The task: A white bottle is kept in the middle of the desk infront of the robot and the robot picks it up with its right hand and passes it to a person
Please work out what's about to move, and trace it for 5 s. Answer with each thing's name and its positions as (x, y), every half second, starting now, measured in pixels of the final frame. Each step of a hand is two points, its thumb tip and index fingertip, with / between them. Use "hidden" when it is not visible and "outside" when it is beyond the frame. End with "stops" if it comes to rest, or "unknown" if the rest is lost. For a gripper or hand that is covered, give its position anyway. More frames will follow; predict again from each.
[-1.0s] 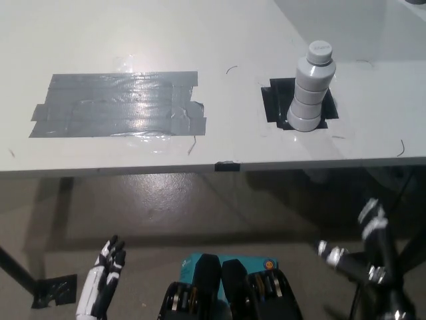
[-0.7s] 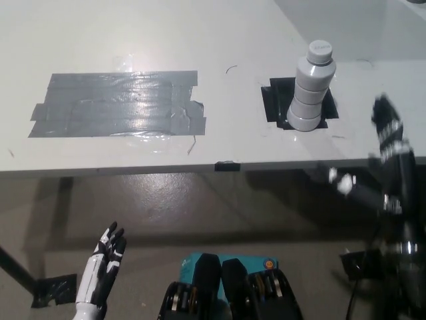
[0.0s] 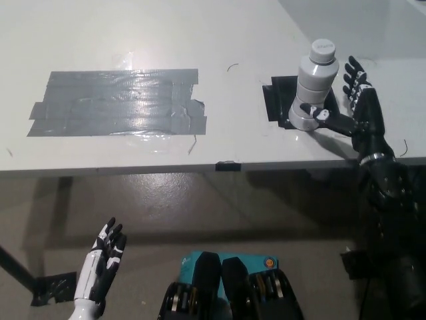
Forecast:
white plastic bottle: (312, 87) (312, 87) (301, 74) (289, 69) (262, 65) (247, 68) (244, 55) hidden hidden hidden hidden
left robot hand: (124, 235)/(120, 225) (127, 231)/(122, 219) (126, 223)/(122, 211) (127, 221)/(122, 208) (128, 220)/(123, 207) (130, 219)/(123, 206) (131, 219)/(124, 206) (133, 220)/(126, 205) (134, 223)/(126, 210) (132, 220)/(126, 209) (140, 217)/(136, 205)
right robot hand: (301, 106)/(351, 57) (289, 101)/(331, 72) (287, 96)/(311, 73) (274, 89)/(299, 67) (250, 83)/(273, 59) (239, 89)/(261, 62) (235, 87)/(259, 55) (237, 91)/(262, 43) (252, 136)/(288, 81) (274, 224)/(304, 152) (286, 242)/(331, 193)
human hand: outside outside outside outside outside (238, 30)/(218, 42) (242, 17)/(223, 25) outside outside outside outside

